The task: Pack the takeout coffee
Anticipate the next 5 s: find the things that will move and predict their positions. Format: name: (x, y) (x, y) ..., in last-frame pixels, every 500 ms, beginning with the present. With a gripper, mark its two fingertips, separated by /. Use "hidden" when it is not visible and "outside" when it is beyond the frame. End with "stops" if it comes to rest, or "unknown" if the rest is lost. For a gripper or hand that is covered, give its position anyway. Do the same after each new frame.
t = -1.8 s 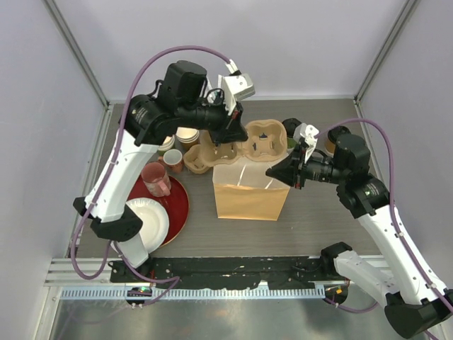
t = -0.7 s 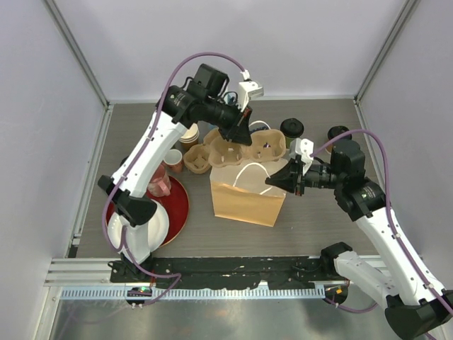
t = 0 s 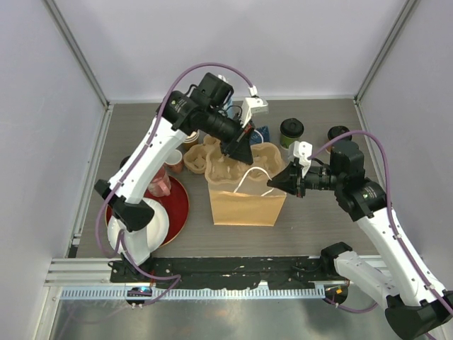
cardboard cup carrier: (243, 164) (244, 171) (245, 177) (245, 182) (246, 185) (245, 188) (244, 194) (244, 197) (243, 199) (243, 201) hidden
brown paper bag: (247, 193) (247, 195) (248, 196) (247, 196) (247, 196) (247, 197) (245, 198) (244, 199) (243, 199) (242, 200) (239, 200)
robot's left gripper: (253, 162)/(253, 162) (251, 171)/(251, 171) (251, 171)/(251, 172) (253, 173)/(253, 173) (251, 182)/(251, 183) (254, 183)/(254, 184) (250, 194)/(250, 194) (250, 192)/(250, 192) (250, 191)/(250, 192) (248, 201)/(248, 202) (244, 205)/(244, 206)
robot's right gripper: (268, 182)/(268, 182) (268, 188)/(270, 175) (269, 179)/(273, 163) (275, 159)/(283, 150) (278, 155)/(288, 148) (277, 157)/(286, 149) (276, 159)/(285, 151) (259, 170)/(265, 160) (257, 158)/(257, 158) (258, 149)/(258, 149) (257, 152)/(257, 152)

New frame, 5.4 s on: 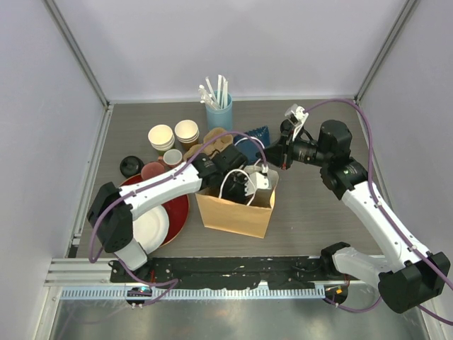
brown paper bag: (237, 200) (241, 199) (245, 198) stops
robot's left gripper: (242, 207)/(242, 207) (240, 216)/(240, 216) (239, 216)/(239, 216) (245, 202)/(245, 211) (248, 192)/(249, 205) (251, 173)/(253, 190) (235, 150)/(241, 171) (190, 130)/(205, 149) (181, 130)/(197, 147) (182, 131)/(197, 146) (184, 134)/(199, 149)
robot's right gripper: (257, 153)/(257, 153) (257, 155)/(257, 155) (258, 156)/(258, 156) (258, 155)/(258, 155) (258, 156)/(259, 156) (258, 157)/(259, 156) (259, 158)/(259, 158) (258, 161)/(261, 155) (261, 141)/(275, 126) (341, 97)/(359, 98) (359, 121)/(370, 124)

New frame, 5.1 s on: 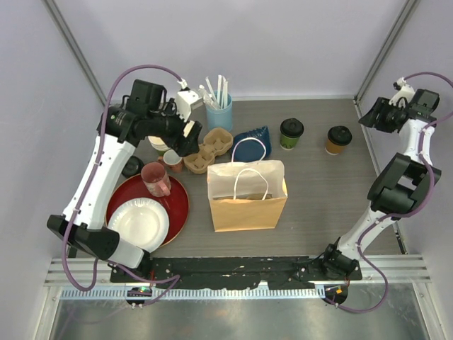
brown coffee cup with black lid: (338, 140) (338, 140) (338, 140) (337, 139) (335, 138) (330, 140) (325, 128) (304, 116) (287, 125) (287, 142) (287, 158)
robot's left gripper: (184, 134)/(199, 149) (183, 135)/(198, 150) (183, 135)/(198, 150) (183, 136)/(197, 151) (183, 136)/(197, 151) (182, 136)/(196, 152) (185, 137)/(197, 152) (194, 141)/(205, 156) (219, 153)/(225, 170) (227, 174)/(227, 174) (223, 172)/(223, 172)
robot's right gripper: (359, 121)/(369, 124) (350, 120)/(357, 120) (343, 125)/(350, 125) (343, 127)/(349, 127) (342, 128)/(345, 127) (336, 133)/(337, 133) (337, 123)/(338, 122) (322, 93)/(323, 92) (302, 116)/(303, 115) (305, 135)/(306, 134) (303, 143)/(304, 142)

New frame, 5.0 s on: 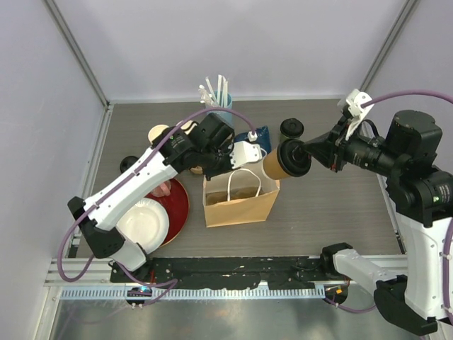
brown coffee cup with black lid: (287, 160) (287, 174) (288, 188) (288, 198) (286, 202) (284, 207) (282, 206) (278, 200) (269, 198) (254, 200) (241, 200)
robot's left gripper: (223, 171)/(223, 171) (224, 169)/(224, 169) (222, 181)/(222, 181) (221, 185)/(221, 185) (225, 181)/(225, 181) (224, 182)/(224, 182) (220, 185)/(220, 185) (219, 179)/(219, 180) (223, 183)/(223, 183) stops
robot's right gripper: (303, 145)/(304, 143) (308, 163)/(309, 162) (305, 178)/(306, 176) (299, 187)/(300, 186) (298, 193)/(298, 191) (300, 193)/(301, 191) (297, 192)/(298, 191) (292, 189)/(293, 188) (285, 182)/(286, 181) (260, 191)/(261, 189) (250, 182)/(251, 181)

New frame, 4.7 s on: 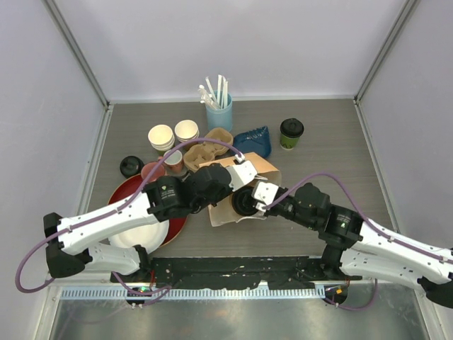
brown coffee cup with black lid: (245, 200) (238, 199) (231, 197) (225, 196) (224, 196) hidden hidden (224, 196) hidden hidden hidden
robot's left gripper: (223, 181)/(223, 182) (223, 185)/(223, 185) (223, 180)/(223, 180) (227, 181)/(227, 181) (229, 184)/(229, 184) (229, 184)/(229, 184) (226, 182)/(226, 182) (223, 182)/(223, 182) (223, 191)/(223, 191) (222, 192)/(222, 192) (226, 192)/(226, 192)
robot's right gripper: (250, 190)/(251, 188) (253, 180)/(254, 179) (239, 182)/(240, 181) (233, 182)/(234, 181) (228, 181)/(229, 180) (230, 179)/(231, 178) (230, 183)/(231, 182) (236, 187)/(237, 186) (233, 189)/(233, 188) (228, 185)/(229, 185) (237, 184)/(238, 183)

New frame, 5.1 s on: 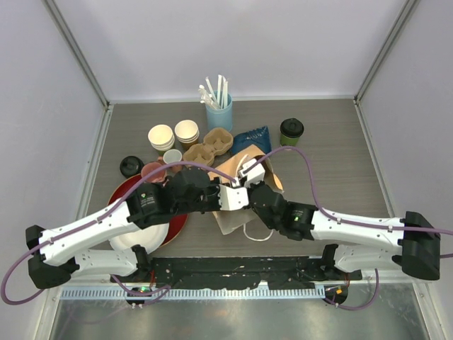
brown paper bag: (245, 189) (244, 198) (241, 189) (239, 182) (237, 186) (240, 191) (243, 190) (250, 191) (257, 193) (256, 188) (256, 183)
brown coffee cup with black lid: hidden hidden hidden hidden hidden (222, 198) (226, 196) (239, 199) (252, 202) (247, 201) (241, 200)
robot's left gripper: (226, 193)/(226, 193) (226, 195)/(226, 195) (222, 195)/(222, 195) (219, 193)/(219, 193) (222, 189)/(222, 189) (224, 186)/(224, 186) (224, 180)/(224, 180) (226, 177)/(226, 177) (229, 178)/(229, 178) (226, 184)/(226, 184) (224, 181)/(224, 181)
robot's right gripper: (238, 183)/(239, 183) (239, 191)/(239, 190) (235, 188)/(235, 188) (229, 186)/(230, 185) (225, 184)/(228, 182) (225, 185)/(232, 180) (225, 185)/(233, 178) (226, 198)/(234, 188) (231, 201)/(238, 190) (239, 193)/(247, 183) (239, 201)/(246, 192)

